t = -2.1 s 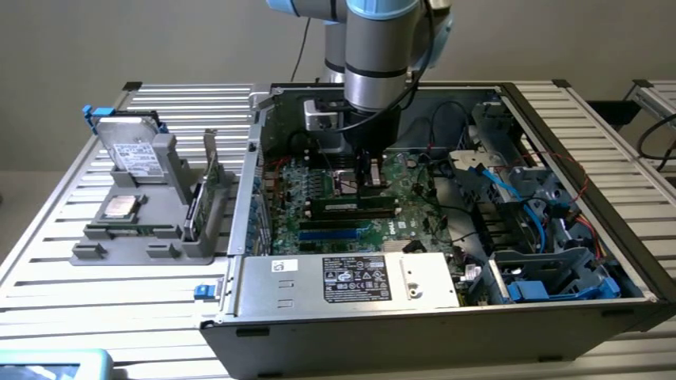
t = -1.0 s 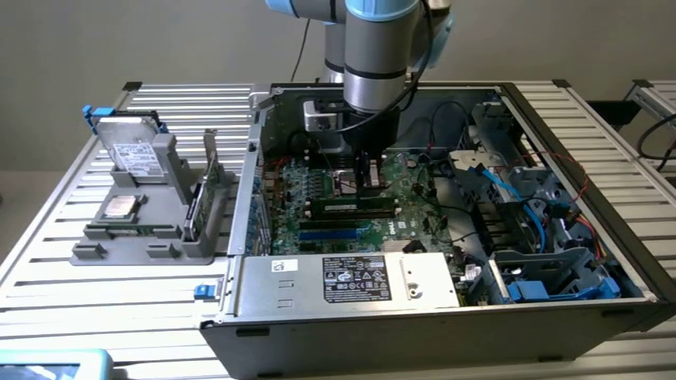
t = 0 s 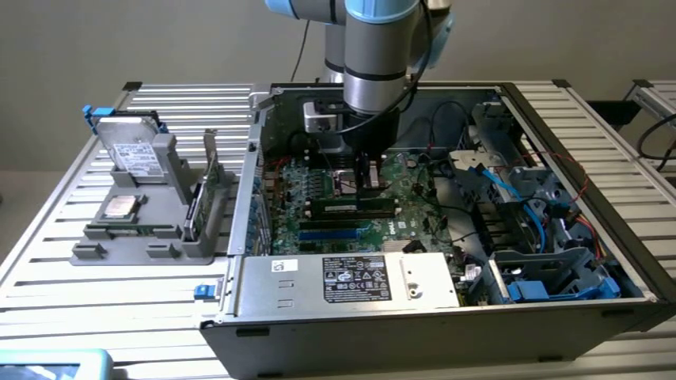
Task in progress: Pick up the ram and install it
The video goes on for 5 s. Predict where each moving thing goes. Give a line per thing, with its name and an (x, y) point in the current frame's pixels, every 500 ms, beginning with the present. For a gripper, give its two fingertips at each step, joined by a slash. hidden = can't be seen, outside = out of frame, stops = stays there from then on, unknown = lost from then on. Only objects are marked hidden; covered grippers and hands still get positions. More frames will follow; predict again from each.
gripper: (361, 206)/(362, 207) (361, 206)/(362, 207) (361, 203)/(363, 209) (361, 202)/(363, 207) (362, 196)/(364, 201) (367, 190)/(368, 195) (374, 189)/(375, 194) (378, 190)/(380, 195) stops

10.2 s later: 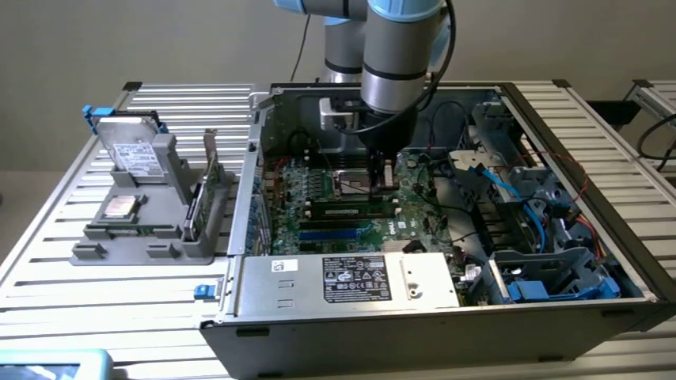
gripper: (374, 203)/(374, 203) (374, 204)/(374, 204) (374, 204)/(374, 205) (373, 203)/(373, 203) (363, 200)/(363, 201) (349, 201)/(349, 201) (340, 201)/(340, 202) stops

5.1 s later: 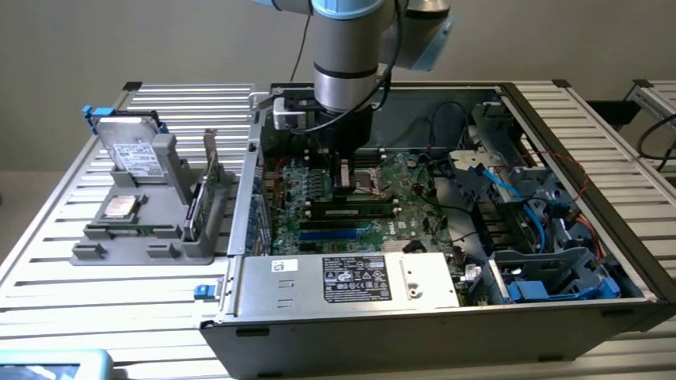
gripper: (338, 203)/(338, 204) (338, 204)/(338, 204) (338, 205)/(338, 205) (338, 206)/(338, 206) (341, 200)/(341, 200) (348, 198)/(348, 198) (352, 198)/(353, 199) stops

